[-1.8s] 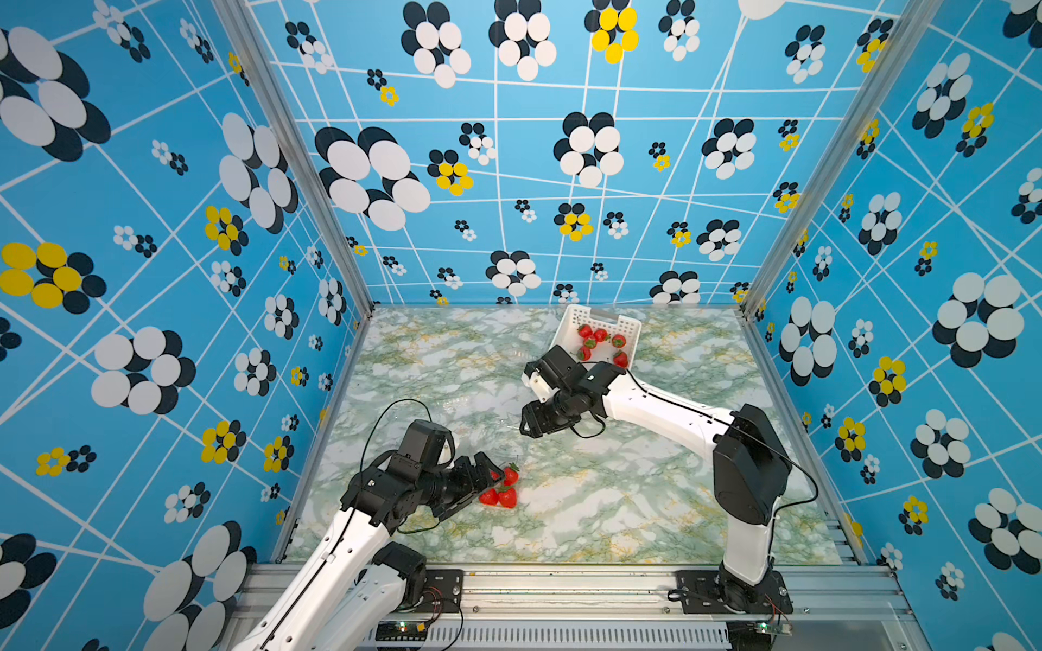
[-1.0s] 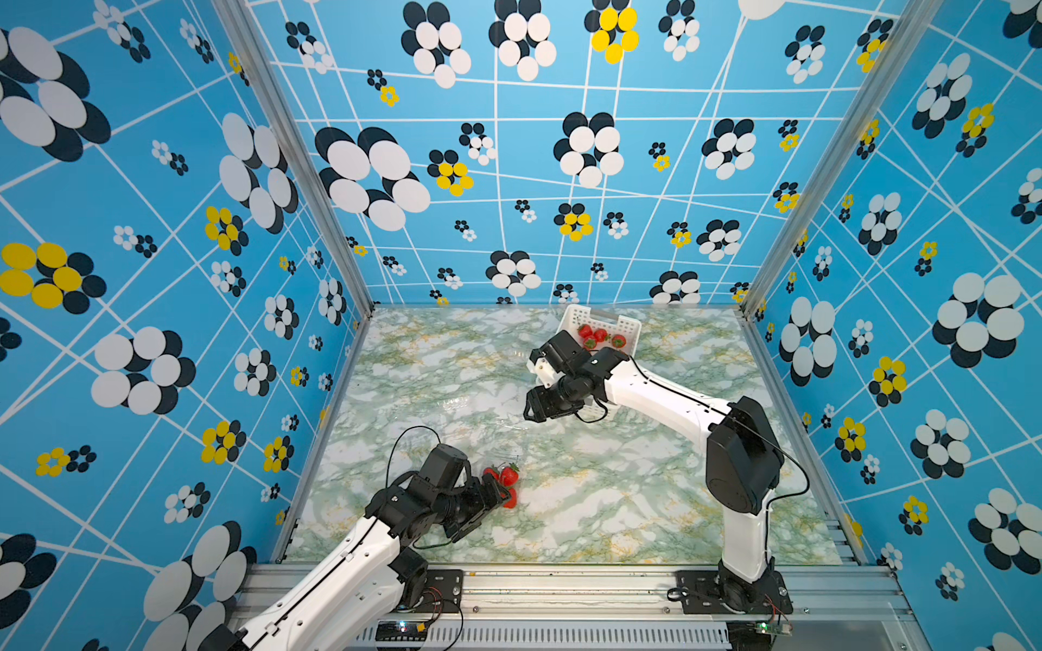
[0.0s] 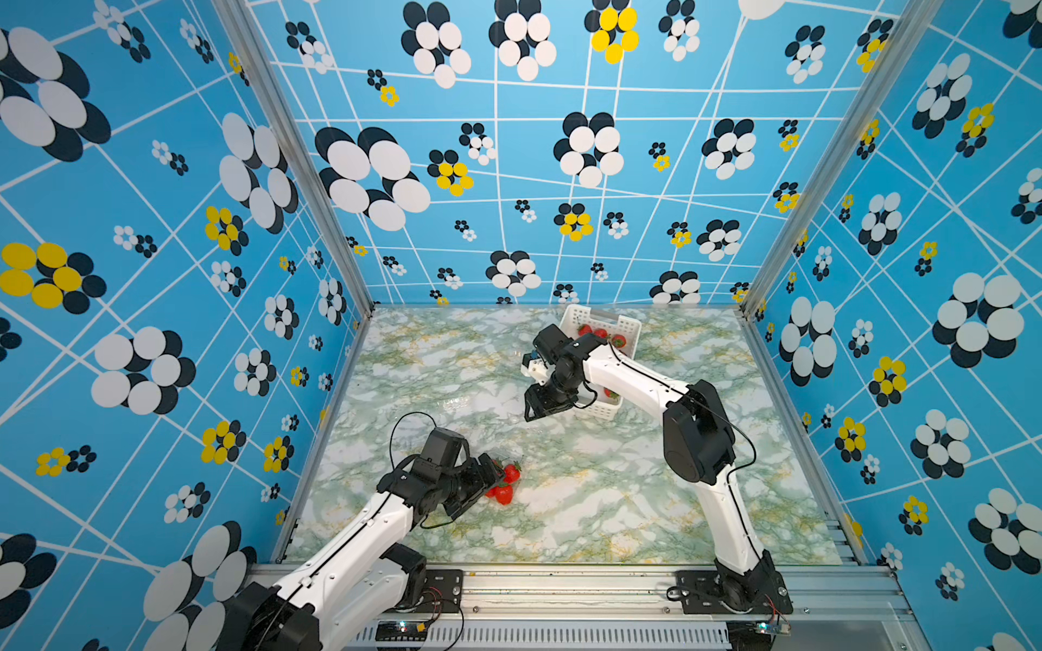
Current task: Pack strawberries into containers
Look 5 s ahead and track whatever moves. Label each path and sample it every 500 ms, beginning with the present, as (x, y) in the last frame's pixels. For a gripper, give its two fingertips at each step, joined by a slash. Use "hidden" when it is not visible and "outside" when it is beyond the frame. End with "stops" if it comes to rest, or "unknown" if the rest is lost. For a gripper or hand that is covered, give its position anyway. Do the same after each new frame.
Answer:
right gripper: (524, 417)/(531, 422) (524, 420)/(529, 423) (532, 426)/(537, 431) (532, 426)/(537, 431) (534, 426)/(537, 431) (530, 426)/(533, 431) (524, 425)/(528, 430) (513, 435)/(517, 440) (503, 439)/(507, 444) (499, 442)/(502, 447) (494, 448)/(498, 453)

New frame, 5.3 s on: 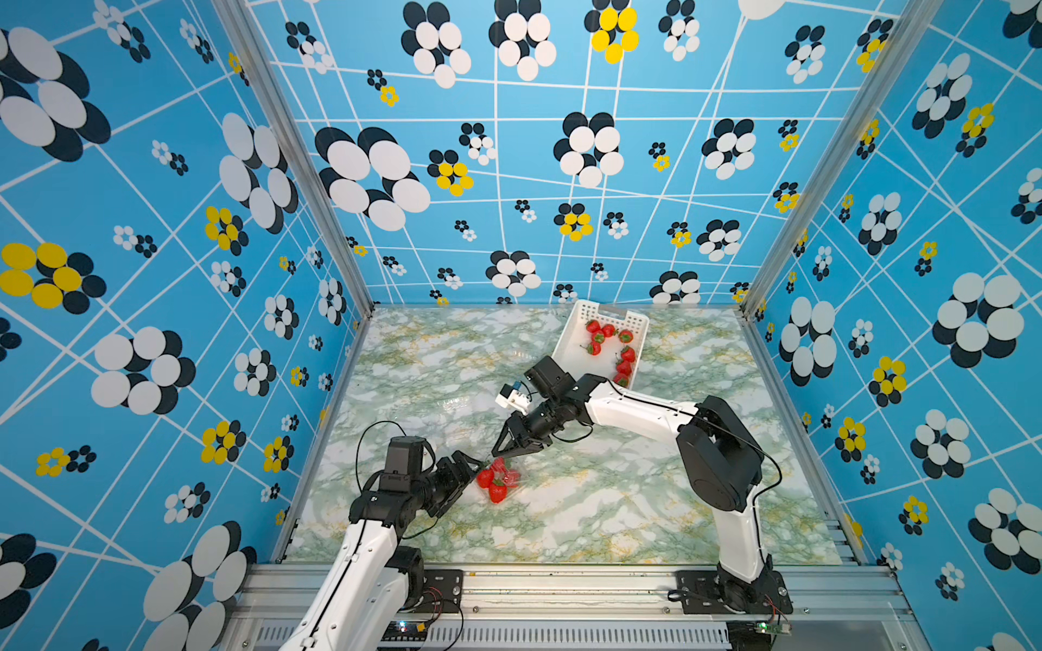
right gripper: (492, 452)/(495, 457) (490, 460)/(493, 463) (488, 465)/(491, 468) (484, 471)/(489, 474) stops

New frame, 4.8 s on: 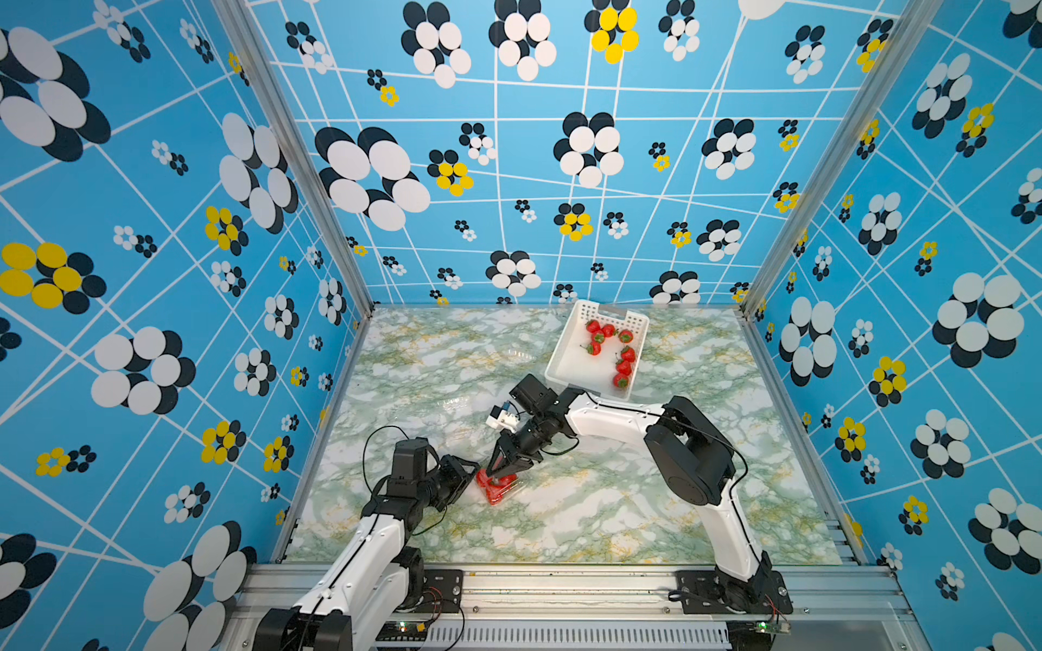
clear clamshell container with strawberries: (497, 483) (498, 483) (500, 483) (500, 483) (502, 483) (505, 483) (508, 483) (518, 480) (526, 477) stops

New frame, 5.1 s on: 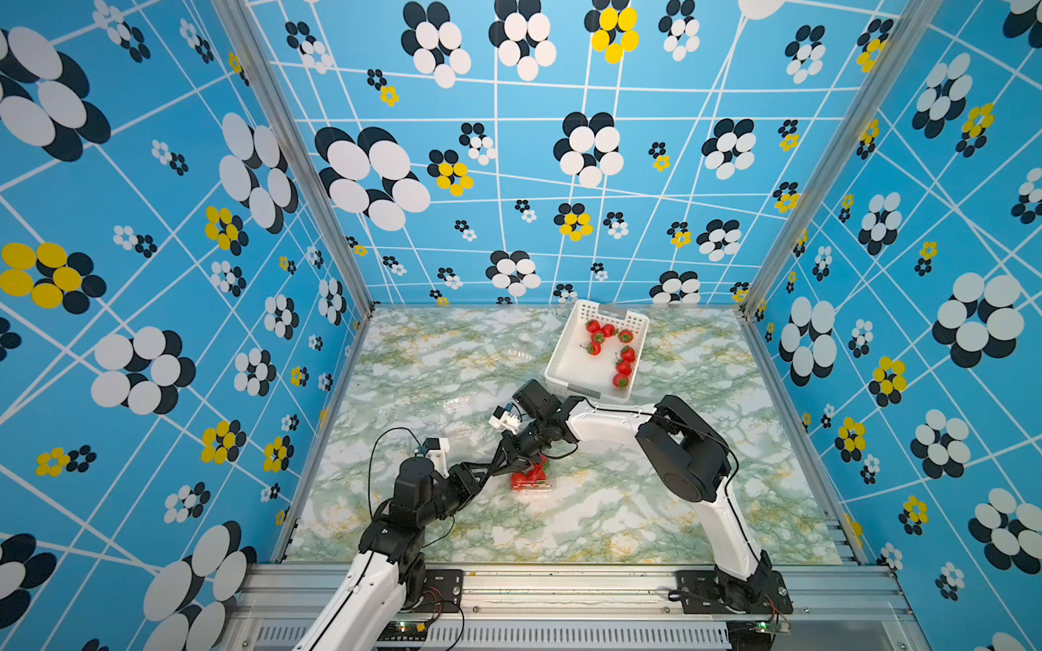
left gripper: (492, 465)/(493, 470) (497, 469)/(498, 474) (498, 469)/(500, 474) (505, 473)/(507, 478) (512, 475)/(513, 479) stops

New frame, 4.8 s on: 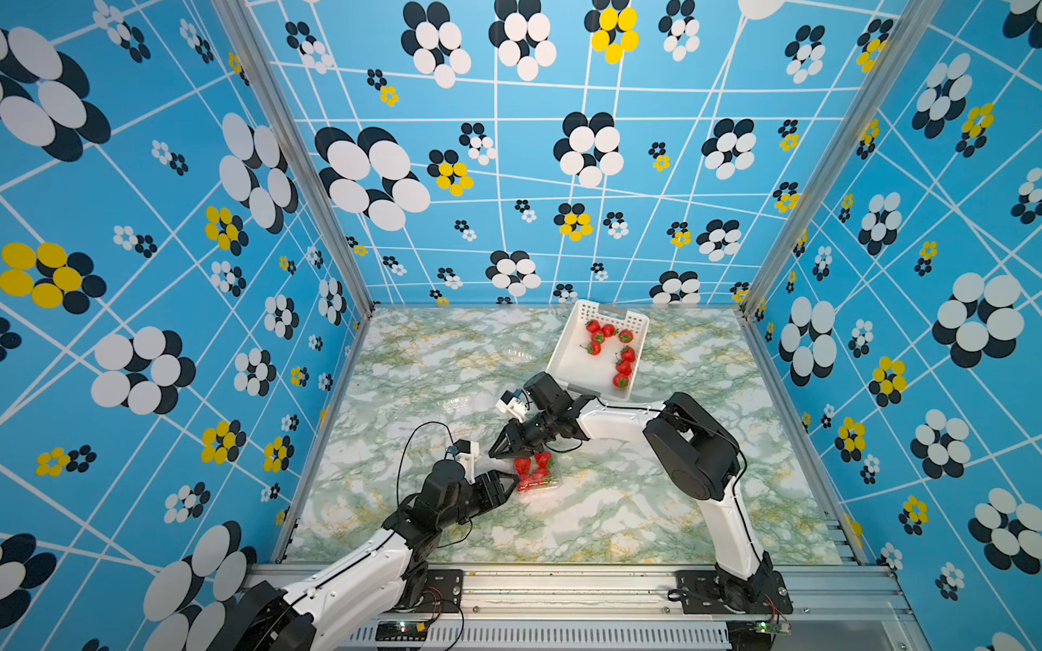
left gripper: (518, 475)/(519, 480) (515, 475)/(517, 480) (515, 473)/(517, 478) (518, 469)/(520, 474) (521, 463)/(523, 468) (521, 460)/(523, 464) stops
right gripper: (487, 452)/(492, 457) (487, 451)/(491, 456) (486, 448)/(489, 453) (488, 443)/(491, 448) (491, 440)/(494, 445) (494, 438)/(497, 443) (505, 436)/(509, 441) (524, 442)/(528, 447) (535, 449)/(538, 454) (533, 457)/(536, 462) (532, 459)/(536, 464)

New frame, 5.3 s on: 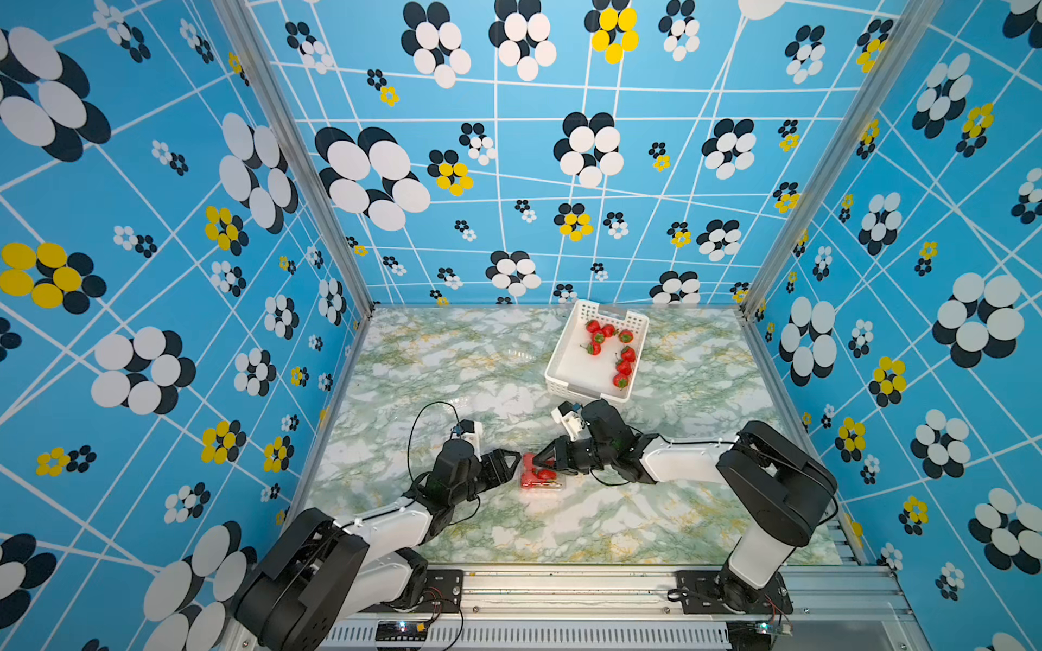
red strawberry: (594, 348) (594, 348) hidden (594, 348) (594, 348) (592, 348) (590, 348) (589, 348) (581, 347) (529, 350) (482, 402)
left gripper: (519, 452)/(521, 457) (497, 420)/(498, 425) (479, 376)/(481, 383) (485, 365)/(490, 373) (482, 365)/(487, 373) (476, 367)/(481, 376) (474, 370)/(478, 378) (473, 371)/(476, 379) (465, 373)/(468, 381) (438, 379)/(440, 389) (431, 397)/(433, 405)
right gripper: (532, 459)/(536, 464) (535, 418)/(538, 424) (575, 349)/(580, 356) (593, 343)/(601, 353) (586, 341)/(597, 351) (584, 343)/(595, 353) (584, 345)/(593, 354) (582, 347)/(591, 355) (573, 347)/(581, 354) (521, 349)/(528, 357) (474, 402)/(480, 409)

